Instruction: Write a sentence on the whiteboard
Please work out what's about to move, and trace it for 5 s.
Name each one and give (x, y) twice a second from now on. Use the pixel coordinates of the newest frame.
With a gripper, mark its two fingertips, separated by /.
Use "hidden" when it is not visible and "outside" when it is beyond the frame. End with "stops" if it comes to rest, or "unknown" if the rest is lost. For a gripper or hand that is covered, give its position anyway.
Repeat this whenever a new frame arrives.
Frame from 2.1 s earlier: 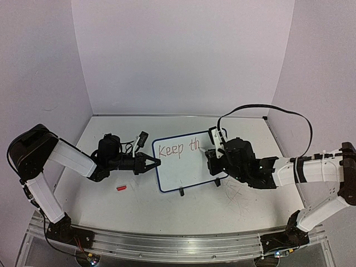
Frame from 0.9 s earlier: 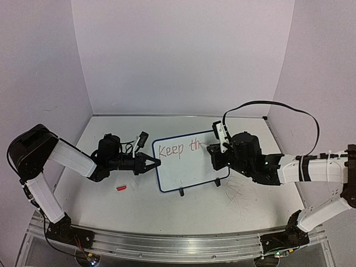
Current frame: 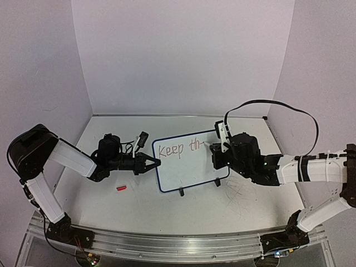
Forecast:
white marker pen: (211, 147) (210, 146) (209, 147) (209, 152) (214, 151) (221, 145) stops
right gripper: (210, 147)/(212, 145) (208, 147)/(211, 144) (207, 147)/(209, 145) (207, 152)/(210, 150) (213, 151)/(215, 149) (220, 147)/(223, 144) stops

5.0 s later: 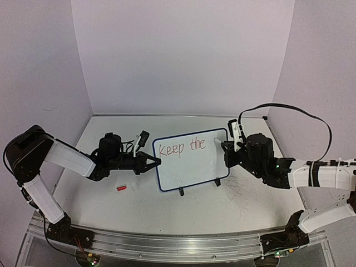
white marker pen: (222, 144) (221, 143) (221, 143) (220, 143) (218, 144) (218, 149) (218, 154) (218, 150) (218, 146) (220, 145) (222, 142)
right gripper: (221, 145)/(223, 142) (220, 144)/(222, 142) (219, 144)/(222, 141) (218, 144)/(220, 142) (217, 145)/(219, 143) (217, 150)/(219, 147) (216, 155)/(219, 152) (216, 151)/(218, 148) (217, 147)/(219, 145) (218, 146)/(220, 143) (221, 143)/(223, 140)

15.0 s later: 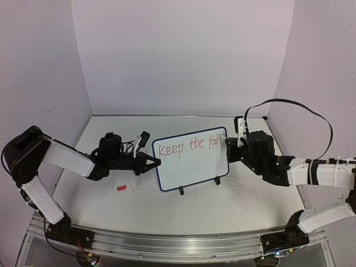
white marker pen: (226, 140) (226, 140) (226, 145) (227, 149) (226, 147) (225, 144) (227, 142) (228, 141) (228, 139) (228, 140) (228, 146)
right gripper: (225, 141)/(227, 139) (225, 141)/(227, 139) (225, 146)/(227, 143) (225, 151)/(227, 148) (224, 148)/(227, 145) (224, 145)/(226, 142) (225, 143)/(228, 141) (226, 141)/(229, 139) (226, 140)/(228, 137) (226, 141)/(228, 139) (226, 147)/(229, 144)

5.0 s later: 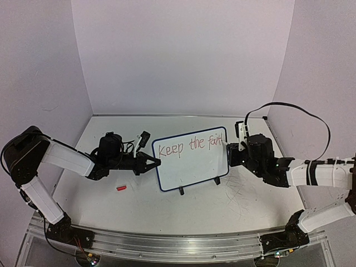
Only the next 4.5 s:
white marker pen: (228, 146) (228, 146) (229, 143) (229, 143) (230, 144) (232, 142) (215, 151) (198, 160) (185, 167) (182, 167)
right gripper: (226, 147)/(229, 144) (227, 147)/(229, 144) (227, 145)/(229, 142) (228, 144)/(230, 142) (229, 145)/(231, 143) (230, 142)/(233, 140) (213, 153)/(216, 149) (196, 162)/(198, 158) (183, 170)/(184, 165) (180, 169)/(182, 165)

